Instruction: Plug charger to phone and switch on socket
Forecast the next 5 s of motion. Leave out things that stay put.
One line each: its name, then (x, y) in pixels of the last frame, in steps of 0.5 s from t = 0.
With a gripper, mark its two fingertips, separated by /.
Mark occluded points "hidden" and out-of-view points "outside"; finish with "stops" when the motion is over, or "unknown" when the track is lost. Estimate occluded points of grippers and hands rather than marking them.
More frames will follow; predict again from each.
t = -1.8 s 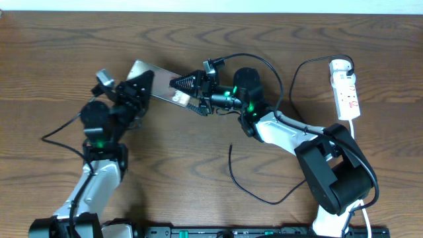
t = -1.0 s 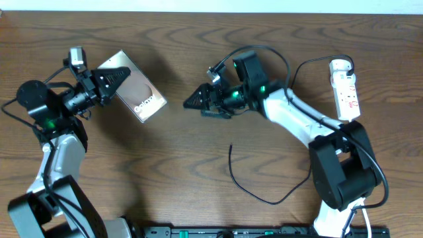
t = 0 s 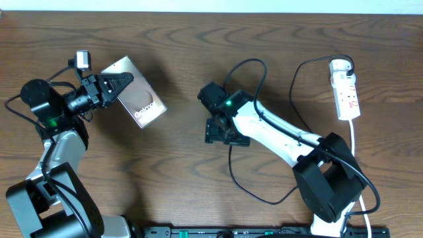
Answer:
black charger cable: (311, 159) (311, 159) (310, 159) (306, 154) (297, 148) (287, 143) (284, 143) (281, 144) (281, 142) (280, 141) (278, 140)
robot's left gripper: (132, 77)/(131, 77) (130, 77)/(130, 76) (130, 77)/(130, 76) (130, 77)/(130, 76) (130, 77)/(130, 76) (134, 75)/(134, 75) (131, 71)/(131, 71) (131, 69)/(130, 69) (132, 71)/(132, 71) (131, 71)/(131, 71) (137, 70)/(137, 70)
robot's right gripper: (213, 138)/(238, 141) (222, 151)/(238, 154) (228, 154)/(228, 154) (213, 143)/(213, 143) (190, 135)/(190, 135) (178, 136)/(178, 136) (174, 133)/(174, 133) (174, 137)/(174, 137) (170, 131)/(170, 131) (169, 129)/(169, 129) (165, 130)/(165, 130)

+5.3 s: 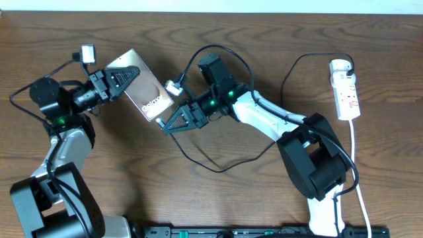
robot's right gripper: (164, 130)/(164, 130) (166, 128)/(166, 128) (169, 124)/(169, 124) (169, 123)/(169, 123) (169, 123)/(169, 123) (169, 123)/(169, 123) (169, 123)/(169, 123) (171, 121)/(171, 121) stops

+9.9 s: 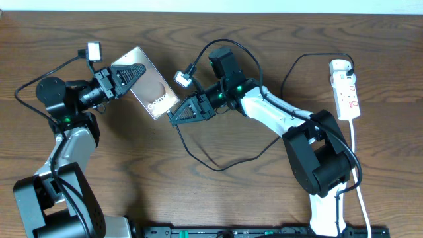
Galaxy smartphone: (145, 83) (146, 83) (146, 83) (152, 92) (129, 92) (139, 118) (141, 134) (144, 142) (148, 143) stops
black charger cable: (280, 136) (280, 136) (281, 136) (281, 136) (276, 136) (279, 143) (280, 146) (280, 147) (282, 147) (284, 148) (285, 149)
robot's left gripper: (145, 68)/(145, 68) (145, 69)/(145, 69) (146, 69)/(146, 69) (154, 77)/(154, 77) (126, 78)/(126, 78) (135, 106)/(135, 106) (134, 124)/(135, 124) (140, 133)/(140, 133) (140, 136)/(141, 132) (141, 140)/(144, 131) (139, 145)/(143, 134)
robot's right gripper: (171, 120)/(171, 120) (172, 120)/(172, 120) (172, 120)/(172, 120) (175, 120)/(171, 114) (174, 118)/(173, 113) (195, 113)/(216, 113) (217, 104)/(242, 105) (224, 94)/(251, 94) stops

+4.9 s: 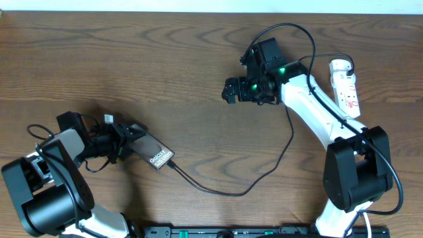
robot's left gripper: (139, 144)/(144, 134) (135, 150)/(141, 137) (131, 155)/(138, 142) (125, 156)/(132, 143) (112, 129)/(126, 119) (125, 121)/(149, 113) stops
robot's right gripper: (225, 95)/(252, 94) (225, 95)/(252, 94) (225, 96)/(252, 95) (226, 97)/(254, 96) (233, 95)/(261, 96) (296, 62)/(333, 68) (381, 64)/(417, 82) (346, 78)/(374, 85) (334, 83)/(359, 89) (329, 81)/(354, 85) (330, 80)/(354, 85)

